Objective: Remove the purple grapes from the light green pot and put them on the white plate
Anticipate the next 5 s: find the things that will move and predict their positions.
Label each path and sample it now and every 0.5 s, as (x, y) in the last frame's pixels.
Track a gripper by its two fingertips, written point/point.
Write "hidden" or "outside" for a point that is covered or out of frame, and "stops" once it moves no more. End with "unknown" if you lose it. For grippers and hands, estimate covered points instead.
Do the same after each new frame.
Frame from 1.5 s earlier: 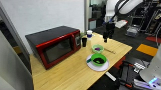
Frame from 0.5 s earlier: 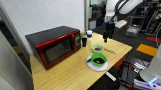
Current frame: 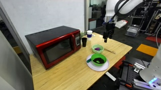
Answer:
gripper: (110, 39)/(106, 42) (110, 37)/(105, 40) (107, 31)/(103, 33) (103, 33)/(99, 35) (101, 38)/(98, 41) (102, 40)/(99, 44) (102, 41)/(99, 44) (102, 42)/(99, 45) (101, 44)/(98, 47) (99, 46)/(97, 49) (98, 47)/(97, 51)

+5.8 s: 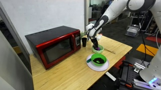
purple toy grapes: (97, 49) (98, 48) (98, 47) (95, 48) (93, 50) (92, 51) (92, 51) (92, 52) (93, 53) (92, 54) (92, 55)
gripper: (98, 48)/(97, 50) (99, 47)/(98, 48) (98, 46)/(97, 48) (94, 47)/(93, 49) (93, 49)/(92, 50) (92, 50)/(91, 51) (90, 50)/(90, 51) (91, 51)/(91, 53) (92, 53)/(91, 55) (92, 54)/(92, 56) (93, 52)/(92, 56)

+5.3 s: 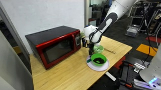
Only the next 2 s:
gripper: (93, 52)/(92, 56) (93, 50)/(92, 55) (96, 45)/(95, 49) (98, 41)/(95, 44) (98, 41)/(95, 43)

